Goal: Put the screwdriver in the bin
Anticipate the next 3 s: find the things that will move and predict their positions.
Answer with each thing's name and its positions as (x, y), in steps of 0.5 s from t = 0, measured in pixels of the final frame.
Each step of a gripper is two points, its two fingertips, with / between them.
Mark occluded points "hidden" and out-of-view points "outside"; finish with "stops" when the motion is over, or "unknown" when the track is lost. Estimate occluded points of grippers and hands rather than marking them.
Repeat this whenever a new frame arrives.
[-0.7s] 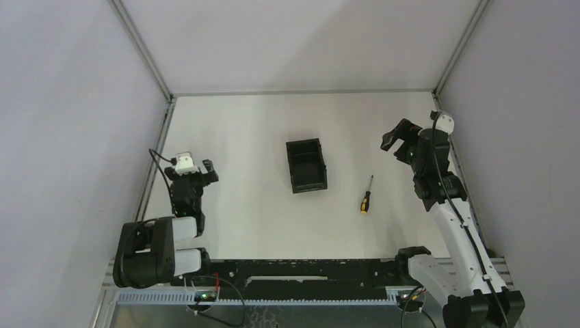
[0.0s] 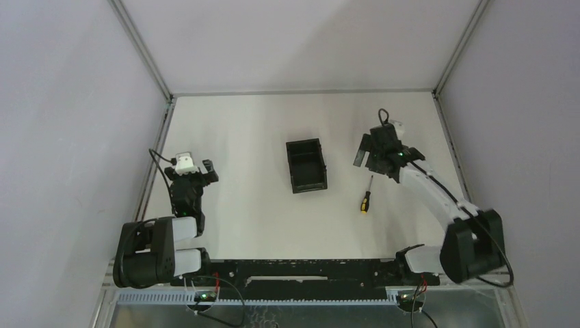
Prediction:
black and yellow screwdriver: (367, 196) (367, 196) (341, 173) (314, 154) (308, 165) (308, 171) (308, 172)
right gripper: (356, 165)/(374, 170) (354, 187)/(370, 191) (333, 170)/(344, 173) (311, 154)/(316, 154) (303, 165)/(311, 163) (302, 164)/(313, 161) (302, 157)/(316, 153)

